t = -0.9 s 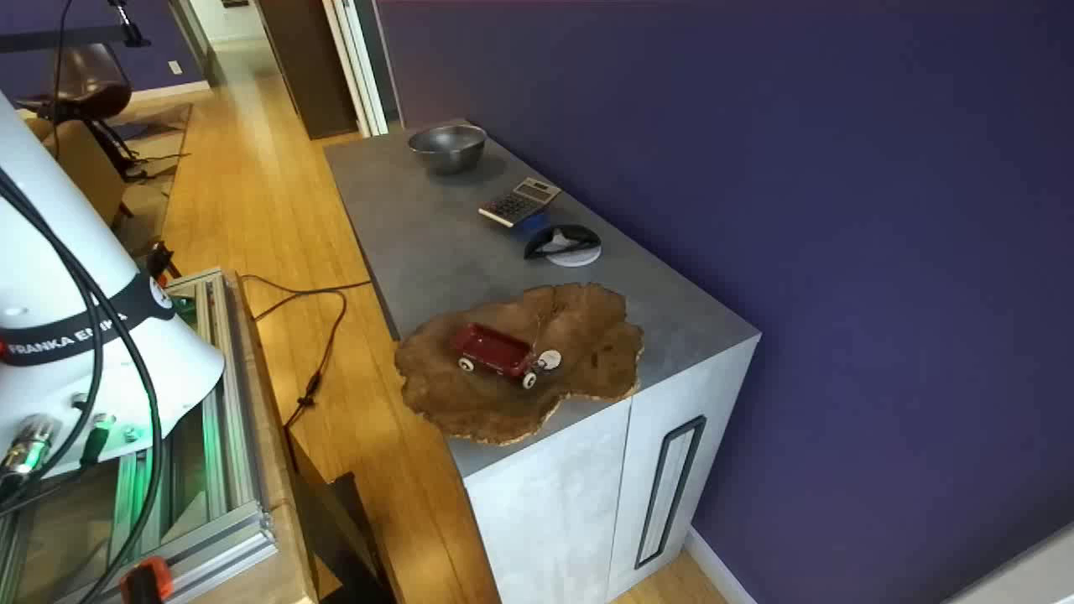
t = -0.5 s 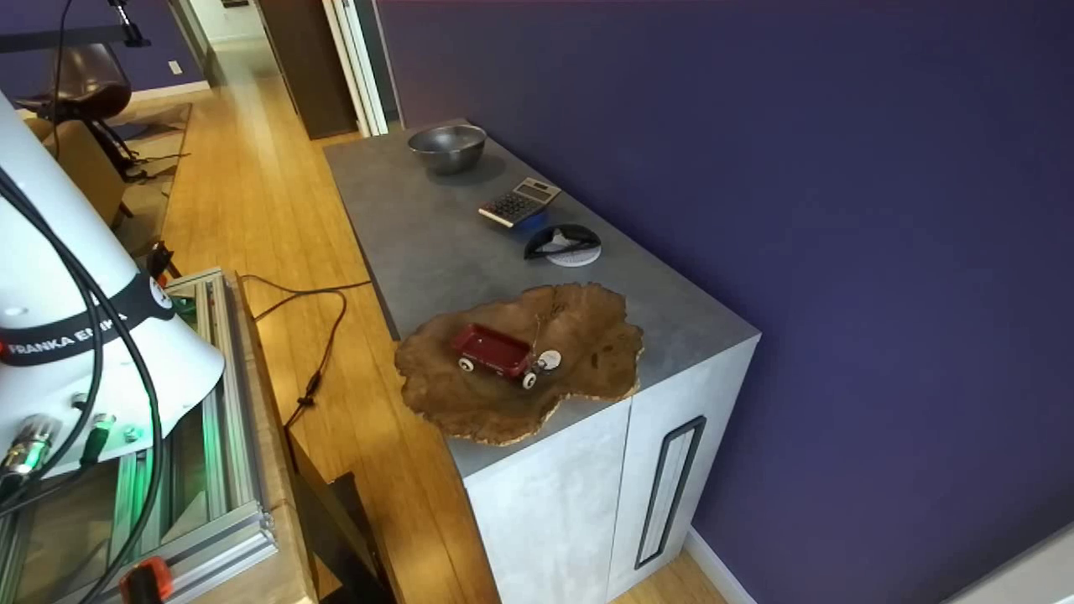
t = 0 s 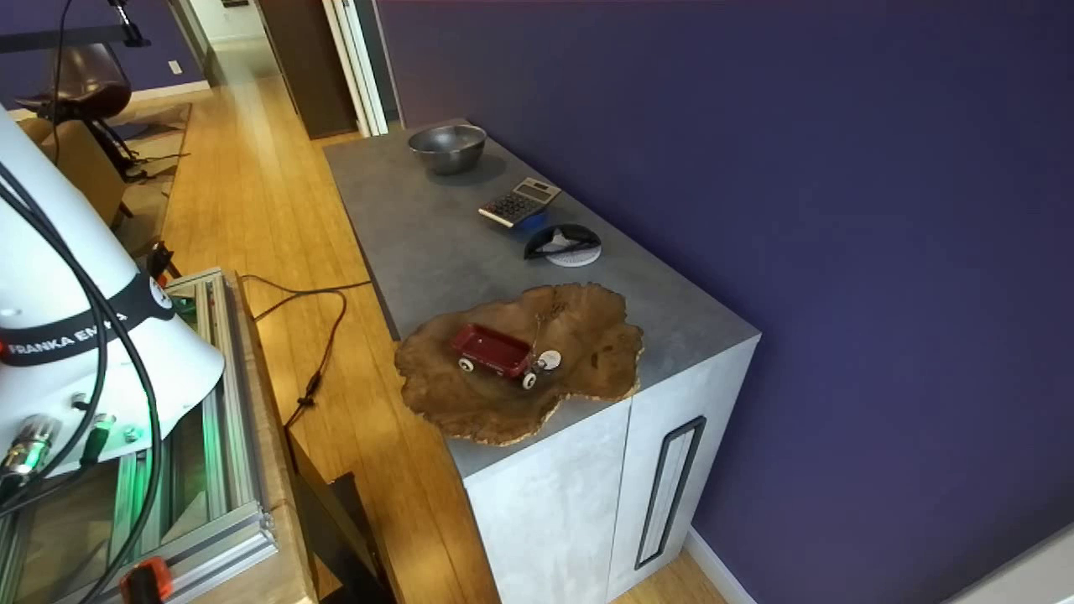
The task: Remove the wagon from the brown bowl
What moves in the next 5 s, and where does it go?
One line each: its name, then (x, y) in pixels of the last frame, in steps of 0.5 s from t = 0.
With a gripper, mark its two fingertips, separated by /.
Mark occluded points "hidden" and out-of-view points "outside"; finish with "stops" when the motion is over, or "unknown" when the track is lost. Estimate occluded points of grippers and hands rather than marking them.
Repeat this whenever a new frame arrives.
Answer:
red toy wagon: (495, 354) (495, 354) (495, 354) (495, 354) (495, 354) (495, 354) (497, 354) (509, 350) (516, 356) (508, 349) (500, 310)
gripper: outside (478, 164)/(471, 138) (434, 233)/(443, 204) (449, 242)/(465, 212) (449, 309)/(480, 269) (473, 317)/(505, 275) (488, 343)/(516, 304) (505, 340)/(516, 324) (512, 345)/(515, 341) (504, 333)/(505, 331) (489, 309)/(490, 307)

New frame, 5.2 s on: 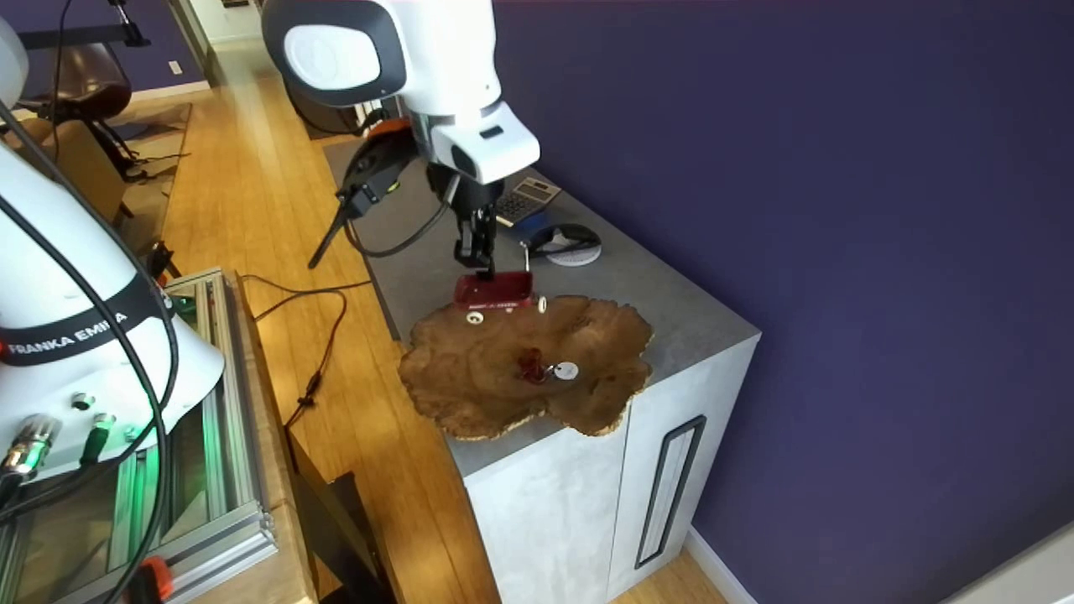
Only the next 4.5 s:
red toy wagon: (497, 292) (459, 213) (453, 206) (432, 174) (423, 163) (408, 158) (383, 151) (372, 155) (361, 168) (360, 172)
gripper: (488, 277)/(489, 275) (443, 202)/(443, 201) (438, 198)/(438, 197) (421, 164)/(420, 164) (406, 161)/(405, 161) (393, 159)/(391, 159) (366, 146)/(365, 146) (368, 148)/(366, 148) (351, 165)/(349, 165) (350, 170)/(349, 171)

